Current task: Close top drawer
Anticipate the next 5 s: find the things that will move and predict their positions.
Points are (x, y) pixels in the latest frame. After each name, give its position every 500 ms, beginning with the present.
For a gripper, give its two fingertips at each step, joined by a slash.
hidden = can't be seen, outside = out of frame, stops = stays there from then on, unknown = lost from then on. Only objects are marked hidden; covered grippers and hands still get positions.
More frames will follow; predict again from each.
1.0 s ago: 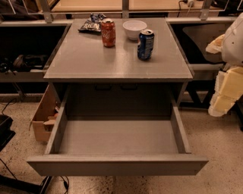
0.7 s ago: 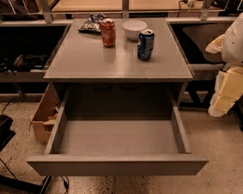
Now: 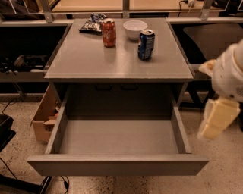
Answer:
gray top drawer: (118, 132) (118, 132) (118, 132) (118, 132) (118, 132) (118, 132) (118, 128) (118, 127) (118, 124) (118, 118) (118, 111)
white robot gripper with yellow fingers: (200, 69)/(202, 138) (195, 111)/(191, 156) (189, 151)/(182, 177) (181, 179)/(176, 191) (175, 183)/(173, 191) (165, 175)/(163, 187) (158, 168)/(156, 180) (156, 163)/(154, 175) (155, 161)/(153, 174) (152, 148)/(150, 160) (149, 140)/(147, 151)

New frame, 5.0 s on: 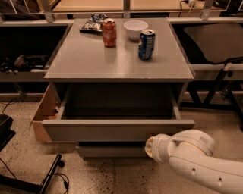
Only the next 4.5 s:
gray top drawer: (118, 111) (118, 108) (118, 104) (118, 101) (118, 100) (118, 98) stops
white robot gripper with yellow fingers: (149, 140)/(147, 151) (144, 129)/(143, 139) (142, 123)/(141, 133) (140, 117)/(139, 127) (138, 114)/(137, 123) (136, 109)/(135, 117) (135, 106)/(134, 114) (133, 107)/(132, 115) (128, 114)/(128, 123) (130, 116)/(129, 125)

